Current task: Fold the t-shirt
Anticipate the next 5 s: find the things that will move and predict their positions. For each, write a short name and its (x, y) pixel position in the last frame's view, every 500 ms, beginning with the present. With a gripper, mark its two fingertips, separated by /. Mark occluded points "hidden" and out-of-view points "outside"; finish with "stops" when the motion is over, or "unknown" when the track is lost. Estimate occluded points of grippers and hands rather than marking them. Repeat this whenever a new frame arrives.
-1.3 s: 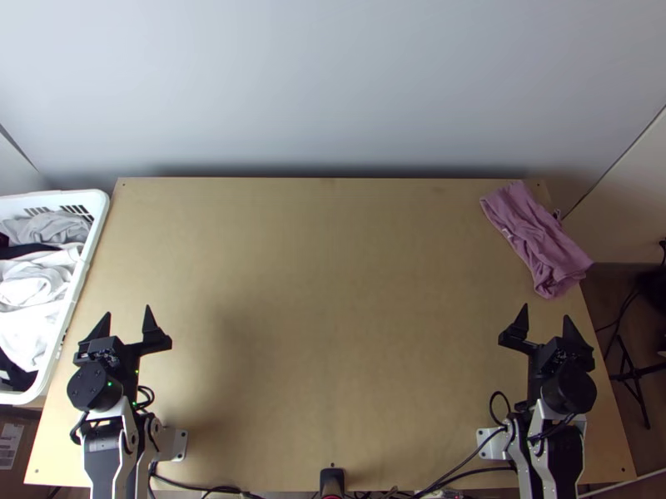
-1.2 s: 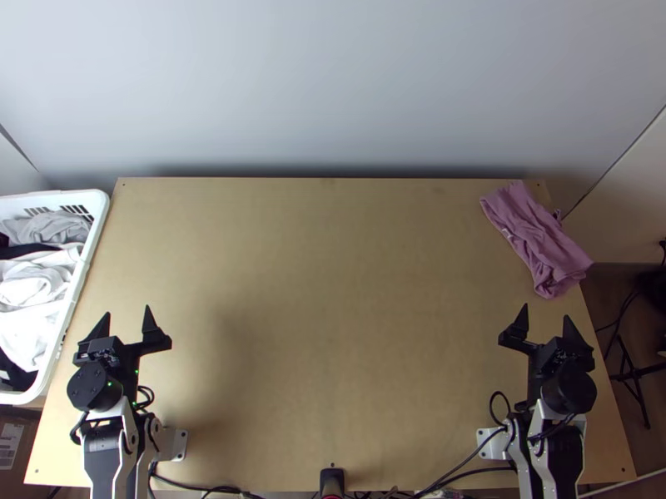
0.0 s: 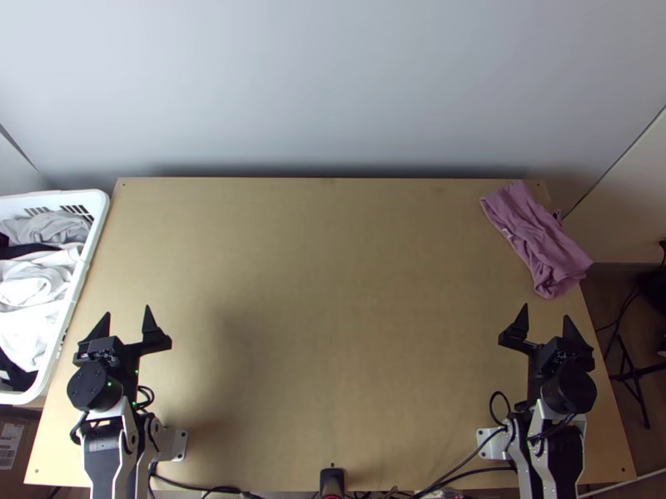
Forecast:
robot's left gripper: (115, 315)/(155, 309) (115, 315)/(155, 309) (116, 315)/(156, 308) (119, 310)/(158, 304) (102, 281)/(144, 276) (64, 222)/(111, 214) (71, 167)/(118, 160) (100, 151)/(144, 146) (54, 167)/(96, 156) outside/(23, 203) outside/(18, 244)
robot's right gripper: (523, 303)/(566, 316) (520, 302)/(559, 317) (519, 303)/(554, 320) (526, 299)/(561, 316) (536, 263)/(581, 275) (567, 187)/(624, 198) (539, 148)/(593, 154) (523, 144)/(573, 149) (521, 148)/(570, 151) (514, 167)/(562, 169) (514, 178)/(562, 180)

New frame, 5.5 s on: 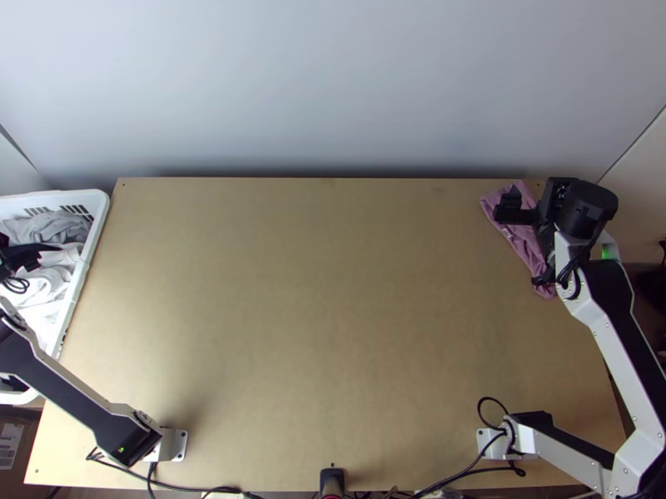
white t-shirt: (29, 304) (29, 302) (29, 300) (31, 286) (56, 265) (111, 257) (184, 274) (245, 288) (279, 295) (291, 298) (291, 298)
robot's left gripper: outside/(26, 266) (11, 288)/(32, 278) (9, 268)/(9, 268) outside (65, 167)/(65, 167) (208, 184)/(208, 184) (351, 236)/(351, 236) (426, 291)/(426, 291) (467, 311)/(467, 311) (441, 298)/(471, 324) (355, 265)/(387, 289)
robot's right gripper: (510, 185)/(559, 187) (512, 188)/(562, 189) (510, 194)/(560, 195) (511, 200)/(561, 200) (523, 202)/(575, 204) (517, 219)/(566, 224) (539, 234)/(586, 245) (544, 255)/(590, 267) (546, 273)/(589, 287) (538, 271)/(580, 282) (488, 293)/(527, 290)

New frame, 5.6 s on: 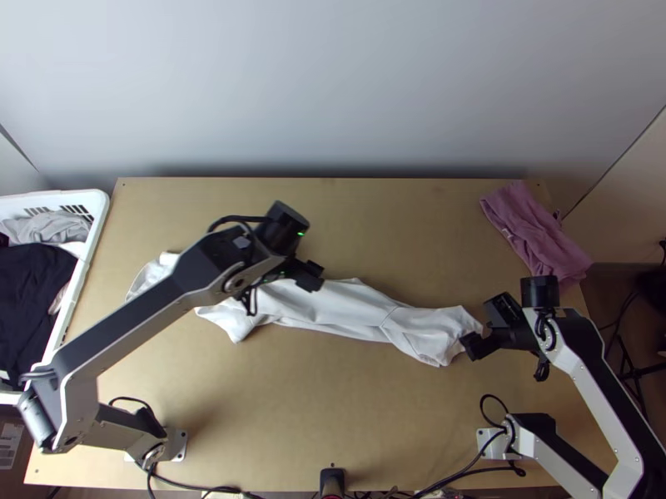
white t-shirt: (291, 298) (291, 298) (291, 298) (291, 298) (290, 294) (290, 294) (290, 294) (289, 292) (274, 253) (322, 219) (364, 214)
robot's left gripper: (275, 248)/(311, 267) (227, 238)/(267, 251) (211, 239)/(252, 251) (198, 240)/(238, 251) (159, 267)/(199, 278) (171, 295)/(206, 304) (200, 297)/(234, 301) (231, 290)/(231, 290) (148, 183)/(148, 183) (142, 183)/(142, 183) (166, 225)/(166, 225)
robot's right gripper: (458, 342)/(488, 325) (453, 342)/(480, 323) (456, 326)/(481, 309) (461, 313)/(463, 311) (467, 284)/(467, 284) (459, 281)/(460, 281) (461, 286)/(462, 286) (464, 286)/(465, 285) (478, 234)/(479, 234) (528, 106)/(529, 106) (559, 39)/(560, 39)

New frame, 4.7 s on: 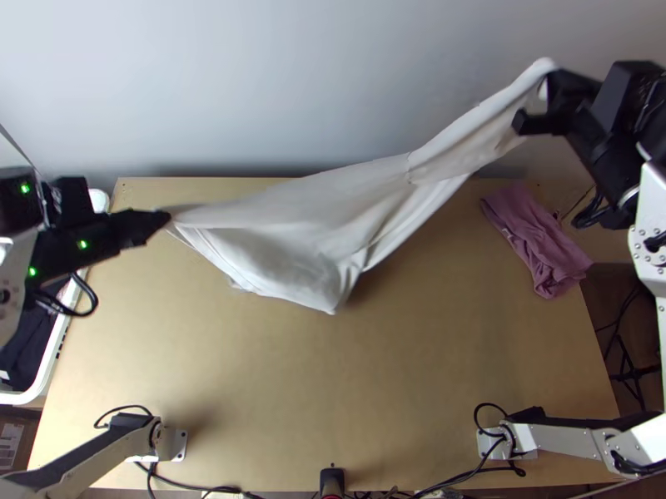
white t-shirt: (359, 213) (367, 215) (366, 218) (366, 222) (393, 231) (389, 233) (387, 236) (386, 238) (387, 240) stops
robot's left gripper: (166, 219)/(166, 219) (180, 234)/(180, 234) (168, 209)/(168, 209) (168, 221)/(159, 194) (201, 260)/(200, 242) (244, 329)/(265, 337) (268, 330)/(294, 342) (294, 330)/(320, 331) (328, 329)/(354, 329) (331, 313)/(357, 309) (339, 316)/(358, 312)
robot's right gripper: (549, 63)/(550, 63) (558, 38)/(559, 38) (551, 63)/(553, 63) (547, 73)/(548, 73) (539, 76)/(541, 75) (522, 85)/(524, 85) (512, 98)/(513, 98) (515, 102)/(516, 101) (525, 104)/(527, 104) (531, 116)/(532, 115) (524, 121)/(526, 121)

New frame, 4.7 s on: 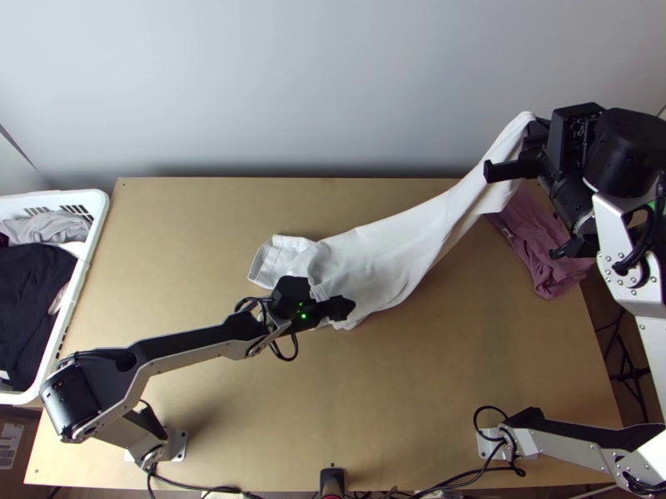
white t-shirt: (388, 244) (387, 246) (387, 242) (370, 205) (321, 130) (297, 104) (265, 213) (302, 270) (328, 268) (281, 244) (295, 275)
robot's left gripper: (331, 310)/(357, 306) (345, 312)/(347, 311) (338, 292)/(338, 292) (277, 186)/(277, 186) (69, 50)/(69, 50) outside outside outside outside (66, 160)/(66, 160) (174, 188)/(174, 188)
robot's right gripper: (529, 118)/(530, 118) (521, 124)/(522, 124) (518, 124)/(519, 124) (557, 97)/(558, 97) outside outside outside outside outside (525, 110)/(526, 110) (465, 152)/(465, 152)

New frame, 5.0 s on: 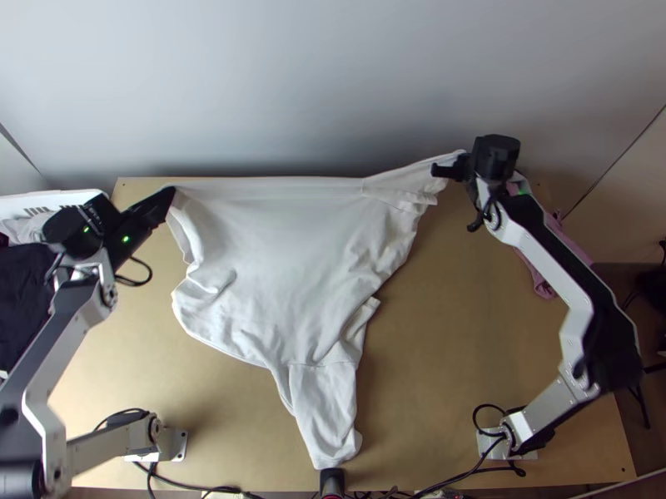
white t-shirt: (295, 275) (294, 251) (293, 246) (294, 258) (295, 269) (296, 275) stops
robot's left gripper: (174, 188)/(174, 188) (168, 159)/(168, 159) (173, 158)/(173, 158) (171, 189)/(171, 189) (174, 211)/(174, 211) (170, 216)/(170, 216) (171, 227)/(176, 226) (155, 231)/(175, 227) (153, 279)/(173, 286) (172, 303)/(187, 311) (175, 287)/(189, 293)
robot's right gripper: (465, 152)/(465, 152) (453, 129)/(453, 129) (441, 125)/(442, 125) (431, 158)/(432, 158) (406, 196)/(407, 196) (406, 197)/(407, 197) (396, 219)/(397, 218) (383, 239)/(418, 232) (389, 287)/(425, 278) (384, 342)/(416, 328) (365, 391)/(392, 374)

